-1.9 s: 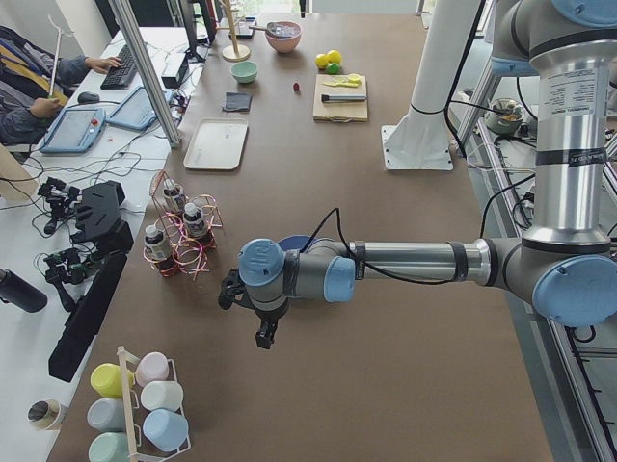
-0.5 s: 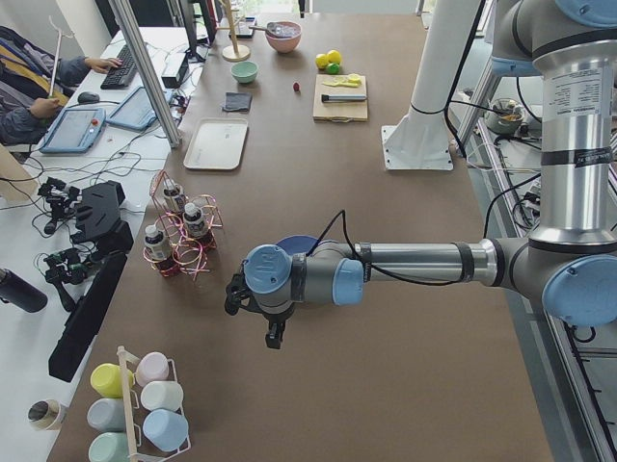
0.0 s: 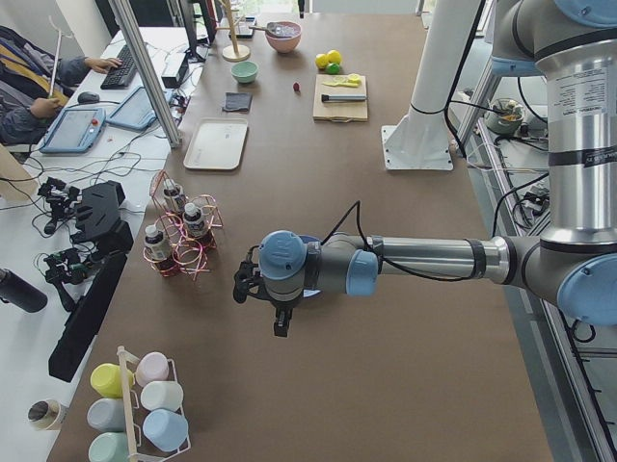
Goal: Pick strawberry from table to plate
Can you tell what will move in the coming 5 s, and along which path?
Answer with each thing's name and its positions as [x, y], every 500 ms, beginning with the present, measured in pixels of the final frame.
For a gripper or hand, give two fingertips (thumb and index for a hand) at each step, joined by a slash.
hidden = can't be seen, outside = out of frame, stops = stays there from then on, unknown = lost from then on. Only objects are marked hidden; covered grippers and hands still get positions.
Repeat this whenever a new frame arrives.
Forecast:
blue plate: [300, 266] [300, 266] [300, 266] [300, 266] [300, 265] [299, 259] [298, 245] [296, 209] [293, 173] [293, 157] [295, 156]
robot's left gripper: [283, 328]/[291, 294] [284, 308]/[289, 281] [279, 308]/[283, 280] [281, 302]/[284, 278] [287, 302]/[290, 283] [291, 297]/[292, 294] [289, 273]/[289, 271] [281, 217]/[281, 216] [291, 185]/[290, 184] [300, 176]/[299, 175] [300, 174]/[300, 173]
robot's right gripper: [300, 15]/[299, 7] [300, 17]/[299, 8] [300, 18]/[299, 10] [300, 18]/[298, 11] [300, 18]/[298, 11] [300, 18]/[298, 11] [296, 22]/[293, 15] [288, 43]/[287, 37] [291, 68]/[290, 61] [296, 84]/[295, 76] [297, 87]/[296, 80]

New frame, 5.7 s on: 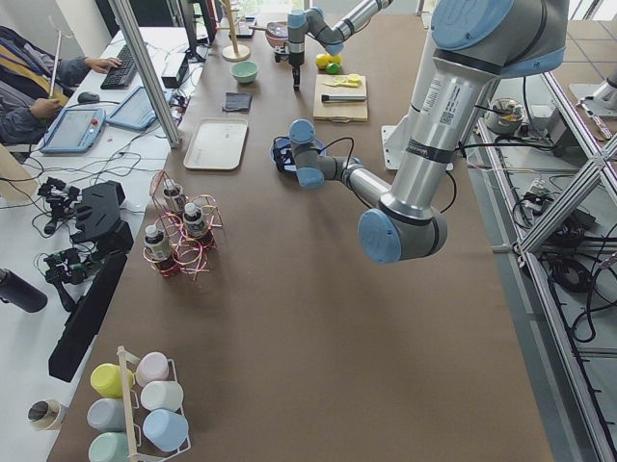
red strawberry: [296, 87] [294, 89] [293, 94] [301, 117] [307, 137] [305, 144] [303, 150] stops
robot's left gripper: [303, 175]/[303, 172] [301, 178]/[297, 164] [297, 187]/[291, 168] [291, 216]/[287, 193] [288, 240]/[285, 215] [289, 247]/[286, 222] [289, 248]/[286, 222] [288, 246]/[285, 221] [270, 254]/[271, 227] [248, 281]/[253, 250] [244, 303]/[252, 268]
robot's right gripper: [294, 88]/[294, 82] [294, 87]/[294, 83] [290, 94]/[290, 91] [299, 118]/[299, 115] [304, 140]/[305, 136] [299, 151]/[300, 146] [300, 154]/[301, 150] [298, 153]/[300, 144] [288, 109]/[289, 98] [274, 52]/[273, 43] [275, 10]/[272, 2]

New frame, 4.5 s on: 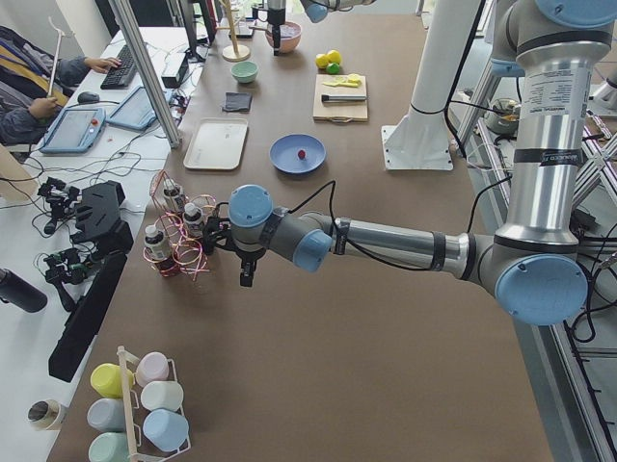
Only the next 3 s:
white reacher stick with green handle: [55, 64] [51, 61] [50, 53] [50, 44] [53, 42] [56, 43] [60, 44]
hand on the left: [56, 99]/[59, 105] [51, 95]/[53, 101] [49, 91]/[53, 96] [48, 87]/[53, 92] stops
hand on the right: [108, 71]/[121, 65] [107, 71]/[118, 65] [81, 63]/[90, 56] [53, 54]/[60, 46] [62, 55]/[69, 47] [84, 59]/[93, 51] [105, 64]/[116, 56]
robot's left gripper: [248, 280]/[253, 249] [244, 302]/[252, 268] [244, 327]/[253, 291] [251, 349]/[261, 311] [251, 344]/[261, 306] [249, 342]/[259, 305] [254, 335]/[264, 299]
robot's right gripper: [274, 53]/[273, 44] [275, 11]/[272, 2] [281, 1]/outside [289, 1]/outside stops

